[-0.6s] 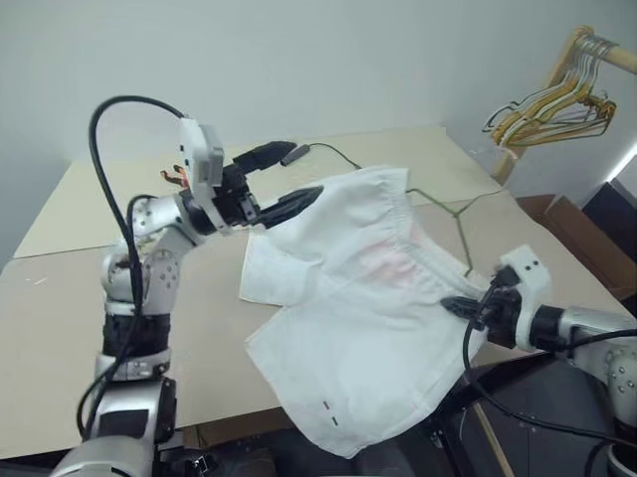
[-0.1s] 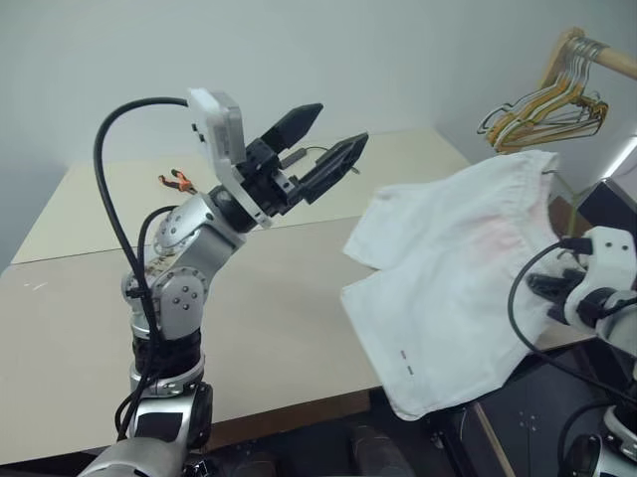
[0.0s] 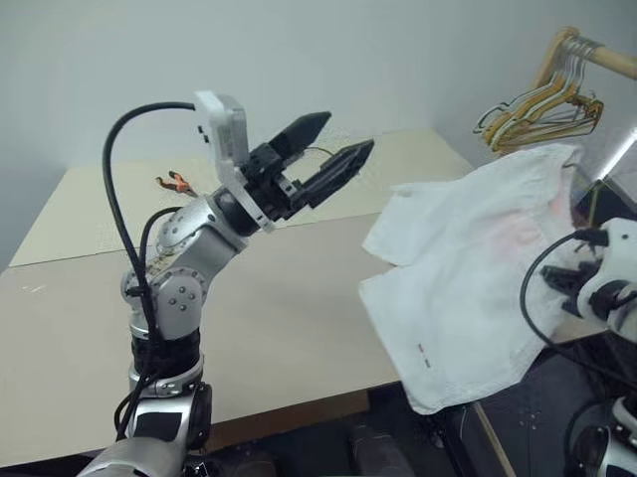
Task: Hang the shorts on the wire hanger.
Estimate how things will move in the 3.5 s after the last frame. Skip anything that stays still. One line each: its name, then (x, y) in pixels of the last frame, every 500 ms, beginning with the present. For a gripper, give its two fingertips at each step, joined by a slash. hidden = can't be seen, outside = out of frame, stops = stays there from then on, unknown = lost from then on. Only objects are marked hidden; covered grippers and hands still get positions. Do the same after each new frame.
white shorts: (479, 274) (524, 282) (570, 291) (588, 295) (592, 298) (591, 299) (586, 301) (617, 332)
left gripper: (331, 113)/(374, 140) (350, 111)/(392, 145) (368, 108)/(410, 149) (370, 109)/(411, 153) (370, 114)/(409, 160) (362, 122)/(398, 173) (313, 160)/(344, 208) (256, 248)/(279, 297)
right gripper: (540, 269)/(542, 274) outside outside outside outside outside (578, 132)/(556, 190) (383, 208)/(364, 251)

